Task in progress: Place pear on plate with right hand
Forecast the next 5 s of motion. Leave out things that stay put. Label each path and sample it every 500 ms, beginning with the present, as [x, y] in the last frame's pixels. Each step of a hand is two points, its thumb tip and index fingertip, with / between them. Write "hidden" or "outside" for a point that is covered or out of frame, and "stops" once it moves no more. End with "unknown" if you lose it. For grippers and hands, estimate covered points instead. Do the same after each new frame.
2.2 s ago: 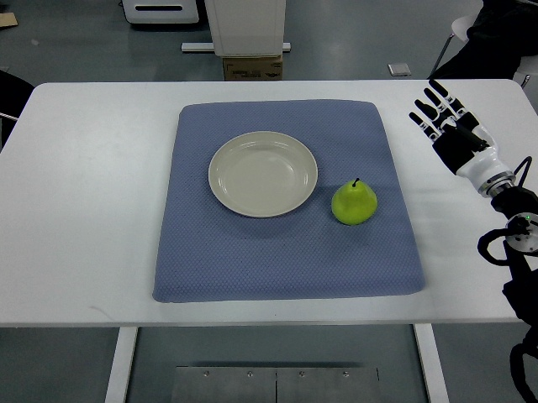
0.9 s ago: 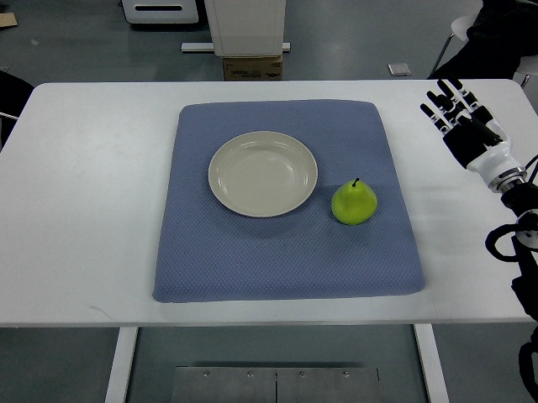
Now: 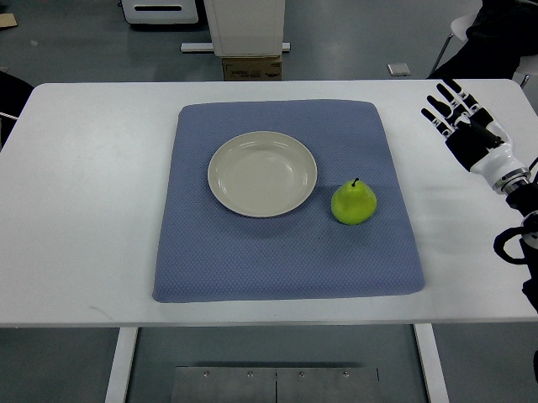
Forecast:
green pear: [354, 203] [354, 203] [354, 203] [354, 203] [354, 203] [353, 203] [351, 204] [347, 204] [347, 201] [347, 195] [334, 151]
black and white robot hand: [458, 124]/[445, 80] [436, 135]/[430, 90] [413, 146]/[414, 99] [391, 157]/[399, 109] [360, 188]/[365, 134] [346, 196]/[349, 141] [332, 204]/[334, 148] [325, 213]/[330, 158] [328, 219]/[335, 167] [327, 215]/[331, 171] [312, 173]/[318, 126]

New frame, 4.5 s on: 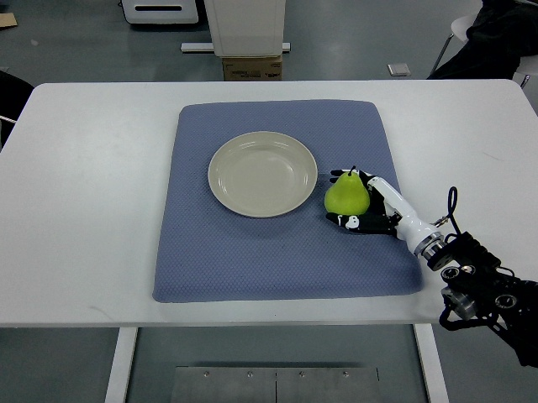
green pear: [347, 196] [334, 152] [305, 125] [280, 135] [288, 153] [292, 159] [294, 165] [297, 171] stops
black and white robot hand: [327, 216]/[331, 172] [312, 173]/[318, 127] [282, 148]/[289, 100] [258, 158]/[264, 111] [267, 175]/[271, 131] [271, 180]/[274, 134] [271, 180]/[275, 130] [271, 180]/[276, 126] [279, 176]/[283, 122] [308, 163]/[316, 111] [346, 143]/[361, 96]

